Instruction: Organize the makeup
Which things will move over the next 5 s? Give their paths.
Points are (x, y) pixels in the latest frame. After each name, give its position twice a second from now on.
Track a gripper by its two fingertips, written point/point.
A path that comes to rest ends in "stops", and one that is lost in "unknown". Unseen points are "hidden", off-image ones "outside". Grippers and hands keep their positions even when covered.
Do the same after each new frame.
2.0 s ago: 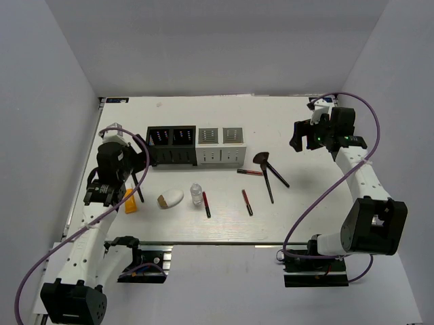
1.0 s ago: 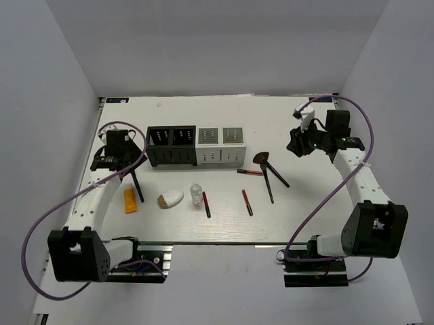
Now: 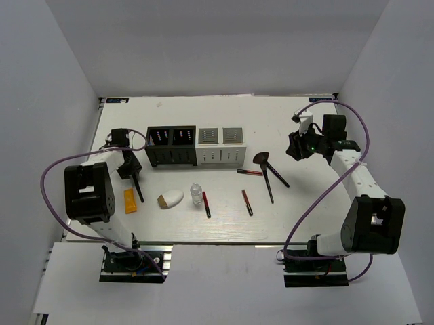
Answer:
black powder brush: (136, 182) (133, 175) (138, 137) (147, 114) (150, 117) (154, 127) (152, 129) stops
robot's left gripper: (129, 176)/(137, 172) (127, 172)/(130, 171) (133, 124)/(135, 123) (145, 103)/(147, 103) (148, 107)/(151, 107) (149, 114)/(156, 114) (142, 110)/(152, 110) (140, 134)/(153, 131) (139, 159)/(152, 154) (141, 164)/(155, 159) (140, 165)/(154, 160)
robot's right gripper: (287, 151)/(295, 146) (287, 151)/(296, 146) (291, 150)/(291, 150) (291, 149)/(291, 149) (291, 149)/(291, 149) (289, 150)/(293, 147) (284, 153)/(288, 149) (266, 167)/(272, 164) (270, 165)/(277, 161) (270, 168)/(276, 164) (272, 163)/(277, 159)

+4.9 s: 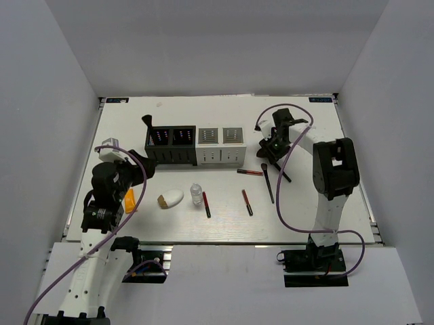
black fan brush: (273, 165) (277, 162) (277, 137) (237, 107) (171, 100) (150, 120) (150, 134) (149, 142) hidden hidden hidden
robot's left gripper: (140, 165)/(154, 159) (140, 165)/(154, 159) (141, 165)/(155, 160) (141, 141)/(155, 139) (130, 132)/(146, 132) (123, 141)/(140, 140) (124, 143)/(141, 141) (145, 135)/(150, 134) (189, 135)/(191, 134) (212, 144)/(223, 143) (196, 146)/(210, 144)
robot's right gripper: (272, 163)/(277, 159) (276, 162)/(278, 160) (279, 156)/(281, 155) (249, 91)/(251, 89) (168, 103)/(169, 100) (147, 115)/(148, 113) (151, 121)/(153, 116) (163, 116)/(165, 113) (249, 93)/(253, 91) (270, 164)/(278, 161) (266, 181)/(274, 177)

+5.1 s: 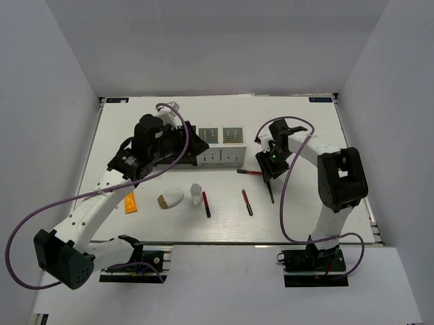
slim black makeup brush: (268, 183) (269, 181) (275, 179) (267, 151) (222, 106) (167, 111) (149, 120) (157, 133) stops
robot's left gripper: (194, 147)/(208, 145) (186, 152)/(200, 150) (180, 156)/(196, 154) (167, 153)/(183, 151) (153, 154)/(168, 151) (146, 154)/(162, 151) (142, 157)/(159, 153) (150, 155)/(168, 153) (172, 154)/(176, 154) (182, 177)/(199, 176) (186, 187)/(204, 188)
robot's right gripper: (265, 182)/(274, 178) (266, 179)/(274, 176) (271, 174)/(274, 173) (270, 157)/(272, 156) (218, 94)/(219, 93) (152, 113)/(153, 111) (146, 115)/(147, 113) (150, 130)/(154, 121) (167, 108)/(167, 108) (238, 102)/(253, 91) (265, 137)/(279, 129)

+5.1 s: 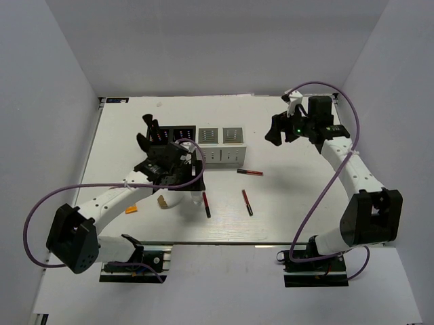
small clear bottle: (196, 194) (196, 192) (200, 179) hidden hidden (182, 121) (181, 133) (181, 135) (179, 139) stops
red lip gloss with black cap: (206, 204) (208, 205) (222, 210) (238, 221) (248, 227) (253, 230) (256, 231) (255, 230) (251, 229) (246, 226) (239, 222)
brick-red lip gloss with black cap: (248, 202) (248, 202) (248, 202) (248, 202) (252, 201) (253, 201) (249, 202) (245, 203) (241, 204) (236, 205) (230, 207)
robot's left gripper: (187, 188)/(204, 188) (189, 189)/(204, 190) (194, 179)/(204, 179) (180, 132)/(192, 131) (168, 114)/(179, 113) (174, 117)/(185, 116) (175, 128)/(185, 128) (175, 130)/(187, 130) (180, 120)/(188, 119) (175, 141)/(186, 141) (171, 181)/(181, 179)
robot's right gripper: (266, 137)/(280, 129) (268, 138)/(281, 132) (270, 138)/(282, 132) (271, 144)/(273, 142) (270, 161)/(272, 158) (270, 164)/(272, 161) (269, 166)/(273, 161) (269, 169)/(273, 161) (269, 173)/(271, 166) (265, 211)/(260, 201) (249, 222)/(241, 214)

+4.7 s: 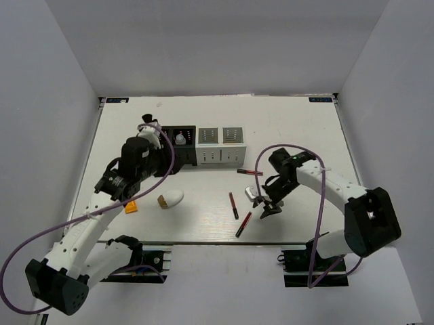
red lip gloss with black cap: (243, 225) (236, 221) (230, 217) (226, 214) (224, 213) (214, 182) (208, 147) (199, 124) (201, 124) (205, 129) (211, 137)
brick-red lip gloss with black cap: (233, 206) (228, 207) (220, 209) (210, 210) (200, 210) (187, 211) (182, 210) stops
robot's left gripper: (173, 163)/(183, 162) (170, 188)/(180, 185) (171, 193)/(180, 190) (172, 192)/(181, 189) (176, 201)/(185, 198) (179, 208)/(188, 205) (178, 210)/(187, 207) (177, 212)/(185, 209) (175, 214)/(184, 211) (177, 212)/(186, 210) (176, 208)/(184, 206)
robot's right gripper: (260, 218)/(253, 208) (244, 225)/(236, 217) (234, 219)/(227, 211) (227, 217)/(221, 210) (222, 214)/(221, 213) (213, 188)/(212, 186) (206, 143)/(207, 142) (196, 121)/(196, 119) (201, 123)/(202, 122) (203, 127)/(204, 123) (207, 125)/(209, 120)

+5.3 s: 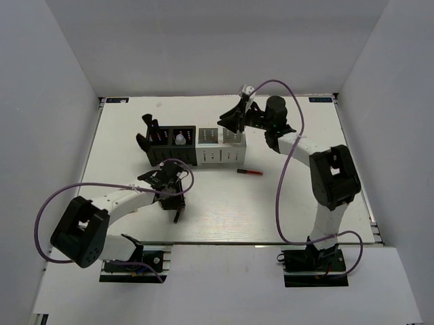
brick-red lip gloss with black cap: (179, 210) (186, 208) (201, 197) (221, 146) (218, 126) hidden hidden hidden hidden hidden hidden
robot's left gripper: (177, 207)/(184, 206) (186, 202)/(188, 202) (200, 193)/(202, 193) (223, 134)/(225, 134) (217, 119)/(219, 120) (206, 122)/(215, 123) (200, 115)/(216, 117) (171, 125)/(190, 125) (151, 151)/(169, 147) (142, 164)/(159, 158) (139, 171)/(157, 164)
robot's right gripper: (217, 121)/(219, 117) (231, 122)/(233, 117) (245, 122)/(248, 117) (261, 132)/(261, 132) (263, 144)/(264, 143) (262, 160)/(266, 151) (263, 177)/(265, 165) (262, 178)/(264, 167) (259, 177)/(261, 167) (258, 173)/(258, 171) (264, 171)/(264, 169)

